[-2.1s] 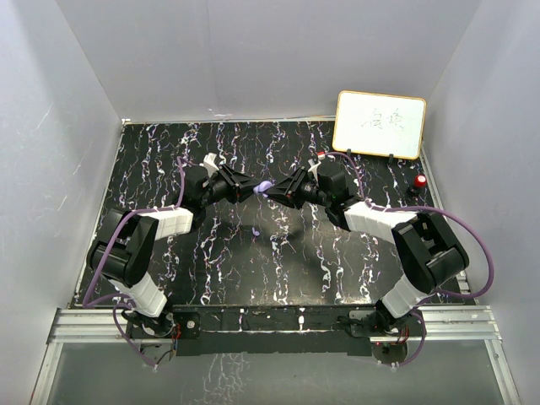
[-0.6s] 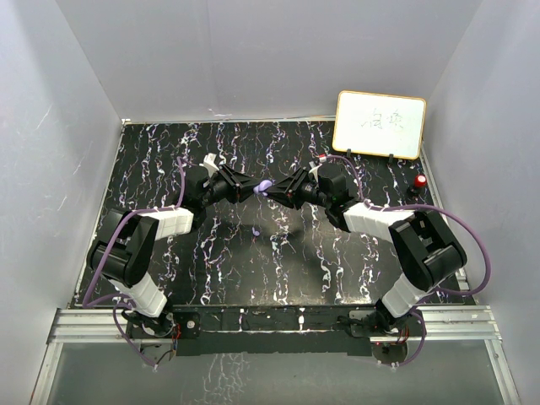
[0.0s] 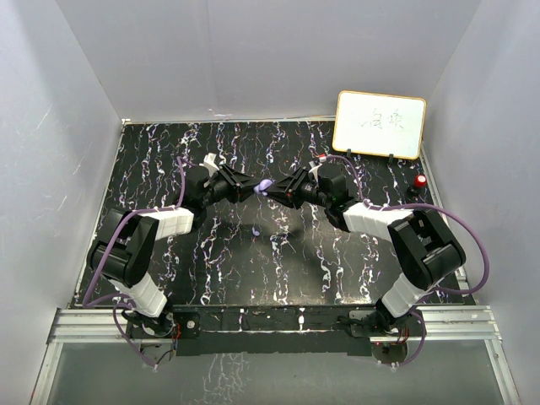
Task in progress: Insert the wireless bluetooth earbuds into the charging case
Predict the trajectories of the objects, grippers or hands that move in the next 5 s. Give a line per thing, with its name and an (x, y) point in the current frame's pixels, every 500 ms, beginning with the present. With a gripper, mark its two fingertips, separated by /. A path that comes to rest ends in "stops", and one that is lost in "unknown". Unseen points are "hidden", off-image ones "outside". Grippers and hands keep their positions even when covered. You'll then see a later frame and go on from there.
purple charging case: (263, 186) (264, 186) (264, 185) (265, 185) (265, 186) (265, 187) (265, 189) (264, 191) (262, 194) (258, 194) (253, 196)
robot's left gripper: (262, 186)/(263, 182) (262, 186)/(263, 181) (262, 185)/(264, 181) (263, 185)/(264, 181) (264, 187)/(264, 182) (264, 188)/(264, 184) (265, 190)/(264, 185) (265, 193)/(264, 188) (262, 195)/(261, 190) (258, 195)/(257, 190) (254, 196)/(252, 191)
robot's right gripper: (265, 188)/(267, 192) (265, 188)/(267, 193) (265, 189)/(267, 193) (266, 187)/(267, 191) (266, 187)/(268, 191) (267, 186)/(269, 192) (269, 187)/(271, 193) (271, 187)/(273, 193) (276, 183)/(279, 189) (283, 188)/(289, 193) (274, 194)/(283, 196)

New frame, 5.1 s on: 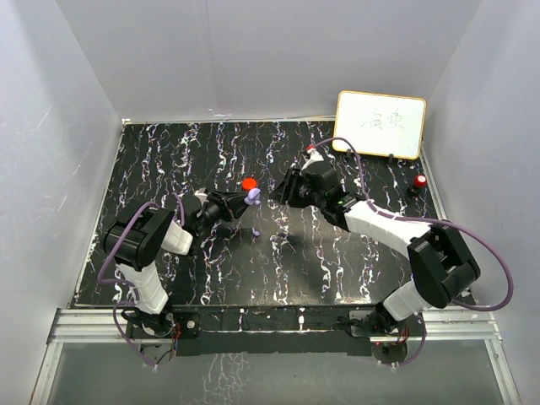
purple charging case: (252, 197) (251, 197) (251, 197) (251, 197) (251, 197) (250, 197) (250, 197) (249, 197) (249, 193) (248, 185) (245, 181)
robot's left gripper: (253, 197)/(251, 192) (251, 199)/(249, 194) (251, 199)/(249, 194) (251, 199)/(249, 194) (251, 199)/(249, 194) (251, 200)/(249, 195) (251, 200)/(249, 195) (250, 200)/(248, 194) (251, 199)/(248, 194) (253, 183)/(251, 178) (245, 181)/(243, 176)
robot's right gripper: (271, 195)/(280, 197) (265, 201)/(275, 201) (261, 203)/(271, 203) (259, 203)/(269, 203) (256, 205)/(266, 205) (255, 206)/(266, 205) (254, 203)/(265, 202) (253, 202)/(264, 201) (253, 199)/(264, 199) (265, 205)/(277, 203) (261, 237)/(273, 229)

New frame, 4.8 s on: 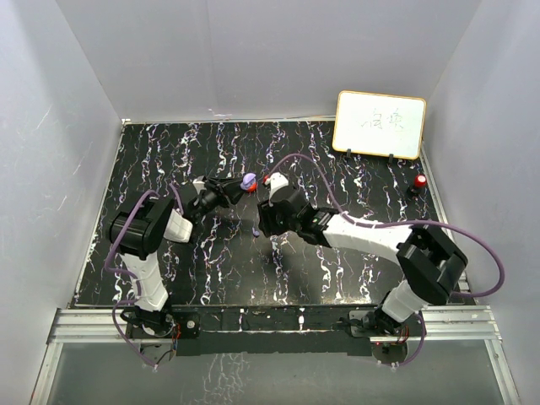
purple charging case: (248, 181) (241, 181) (238, 180) (237, 180) stops
robot's left gripper: (249, 183)/(247, 177) (242, 182)/(240, 177) (240, 182)/(238, 177) (238, 181)/(236, 176) stops
robot's right gripper: (260, 225)/(271, 221) (257, 240)/(269, 232) (253, 243)/(264, 234) (247, 243)/(258, 233) (246, 244)/(257, 234) (248, 237)/(259, 228) (250, 238)/(258, 231) (249, 237)/(257, 231) (247, 237)/(254, 232) (251, 234)/(254, 231) (252, 218)/(255, 215)

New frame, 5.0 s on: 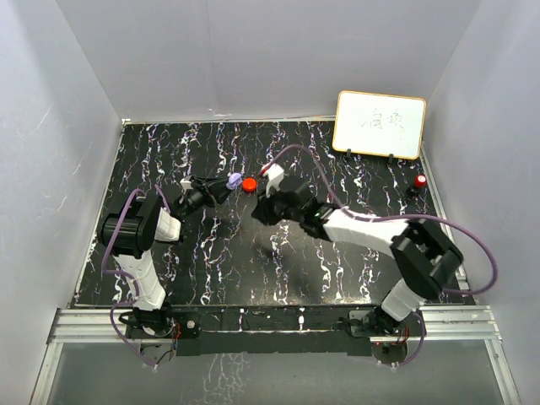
purple charging case: (234, 181) (235, 178) (239, 180) (247, 183) (251, 184) stops
purple earbud: hidden (262, 200) (260, 199) (259, 196) (258, 192) (258, 190) stops
robot's left gripper: (236, 182)/(233, 177) (236, 179)/(234, 174) (243, 181)/(241, 176) (250, 184)/(248, 179) (254, 185)/(252, 180) stops
robot's right gripper: (252, 214)/(256, 212) (264, 199)/(265, 198) (262, 200)/(261, 200) (262, 193)/(261, 194) (260, 191)/(260, 192) (259, 186)/(259, 187) stops

